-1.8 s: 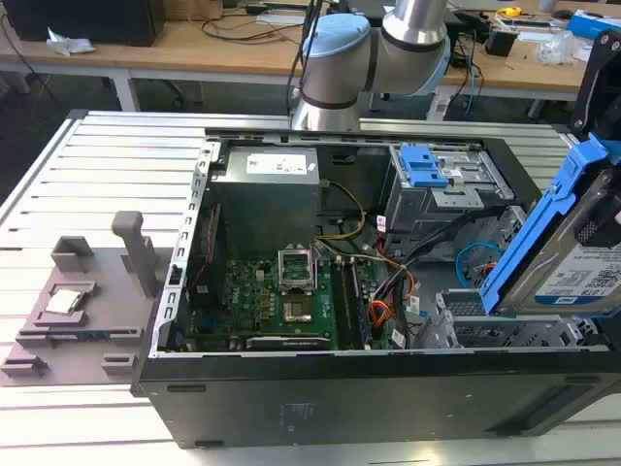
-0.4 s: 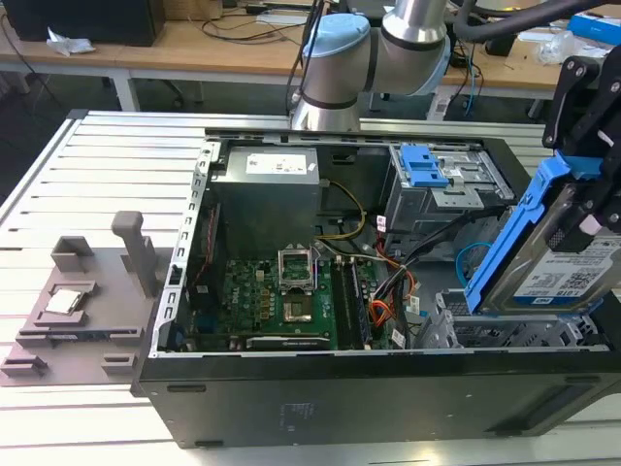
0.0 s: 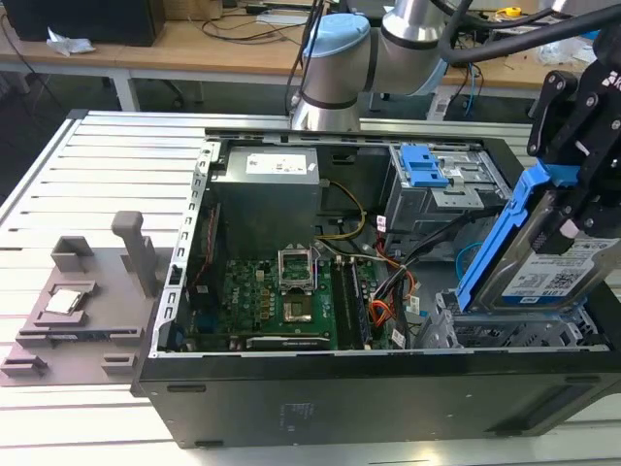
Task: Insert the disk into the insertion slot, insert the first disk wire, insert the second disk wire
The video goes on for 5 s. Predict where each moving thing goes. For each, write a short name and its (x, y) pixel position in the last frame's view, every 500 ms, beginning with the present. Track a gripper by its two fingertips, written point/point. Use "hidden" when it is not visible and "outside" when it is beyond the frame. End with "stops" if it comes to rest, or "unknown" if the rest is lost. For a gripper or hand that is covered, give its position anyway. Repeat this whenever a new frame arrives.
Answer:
hard disk in blue caddy: (554, 243) (546, 245) (539, 248) (534, 251) (527, 259) (522, 265) (518, 270) (515, 274) (513, 277) (511, 280) (509, 283)
gripper: (529, 219)/(544, 245) (518, 223)/(533, 248) (512, 224)/(527, 249) (508, 228)/(522, 252) (502, 237)/(515, 261) (498, 242)/(511, 267) (495, 248)/(507, 272) (492, 252)/(504, 276) (490, 256)/(501, 280) (487, 261)/(498, 285) (485, 264)/(496, 288)

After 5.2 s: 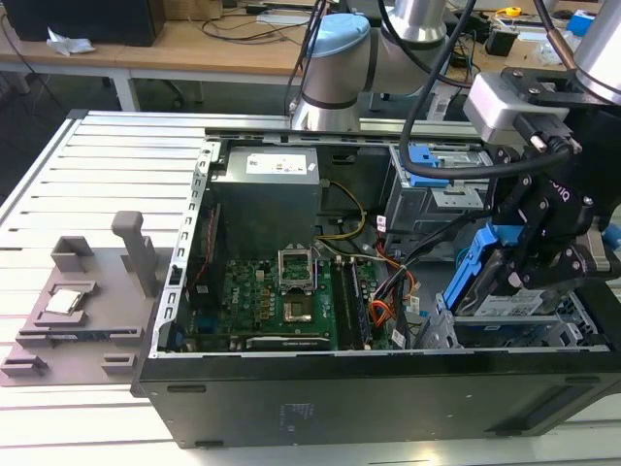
hard disk in blue caddy: (508, 284) (501, 300) (494, 316) (488, 328) stops
gripper: (485, 264)/(496, 288) (485, 263)/(496, 288) (484, 260)/(498, 291) (486, 267)/(494, 285) (490, 276)/(490, 276) (490, 276)/(490, 276) (490, 276)/(490, 276) (490, 276)/(491, 276) (500, 276)/(500, 277) (513, 273)/(513, 274) (516, 261)/(516, 261)

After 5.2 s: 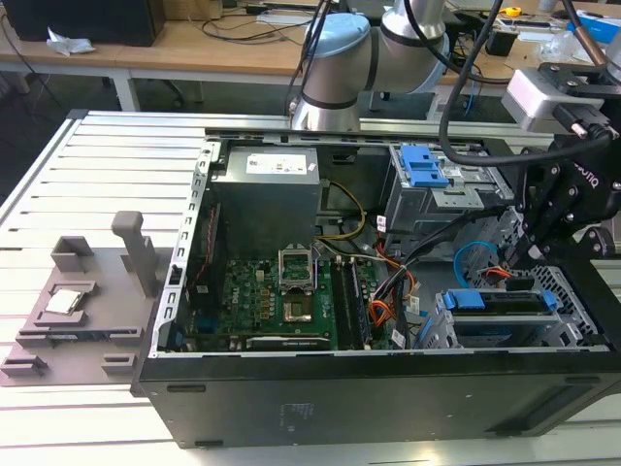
gripper: (515, 261)/(516, 262) (516, 262)/(516, 262) (517, 262)/(517, 262) (517, 261)/(517, 262) (513, 254)/(522, 271) (516, 260)/(525, 277) (517, 262)/(526, 280) (516, 264)/(526, 281) (514, 266)/(523, 284) (510, 272)/(519, 289) (510, 273)/(518, 290)

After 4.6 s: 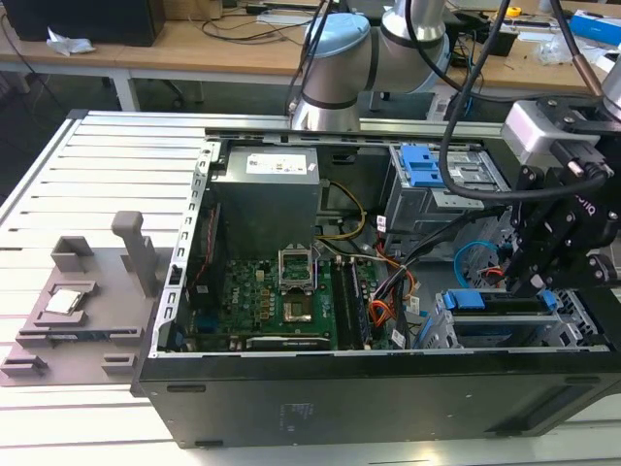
gripper: (510, 272)/(519, 289) (510, 273)/(518, 290) (512, 279)/(515, 284) (512, 280)/(515, 285) (513, 282)/(516, 287) (515, 281)/(518, 287) (515, 283)/(517, 288) stops

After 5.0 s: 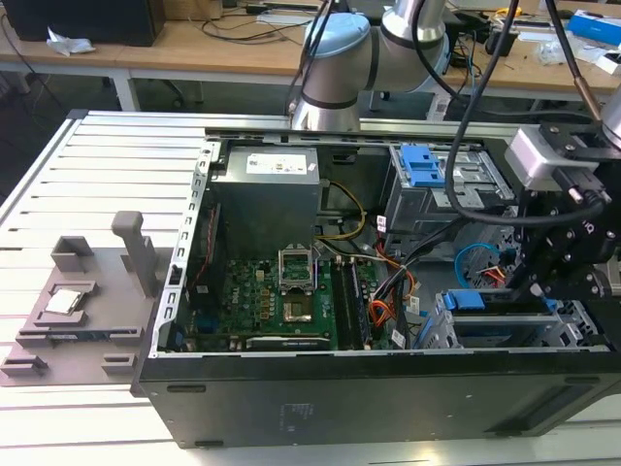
gripper: (512, 286)/(518, 298) (521, 275)/(527, 287) (528, 271)/(531, 276) (535, 265)/(536, 266) (537, 263)/(537, 264) (537, 263)/(537, 264) (532, 255)/(542, 272) (525, 246)/(536, 262) (505, 240)/(515, 256) (493, 245)/(503, 261) (493, 245)/(502, 260)

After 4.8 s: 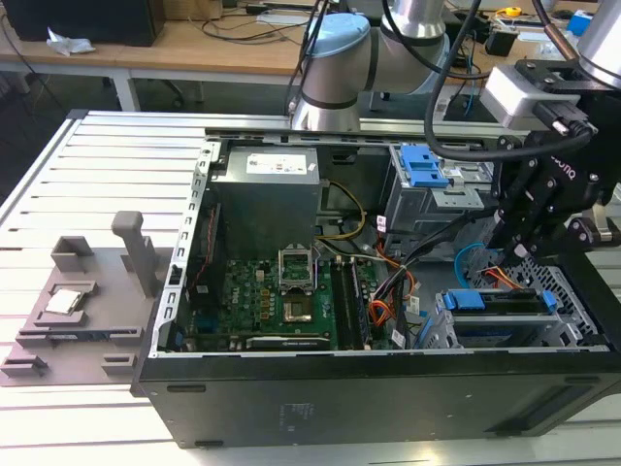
blue SATA data wire: (480, 261) (481, 263) (482, 264) (483, 266) (482, 268) (481, 271) stops
gripper: (492, 245)/(502, 261) (496, 250)/(499, 255) (496, 251)/(499, 256) (502, 262)/(505, 268) (499, 270)/(502, 275) (496, 276)/(499, 282) (498, 282)/(501, 288) stops

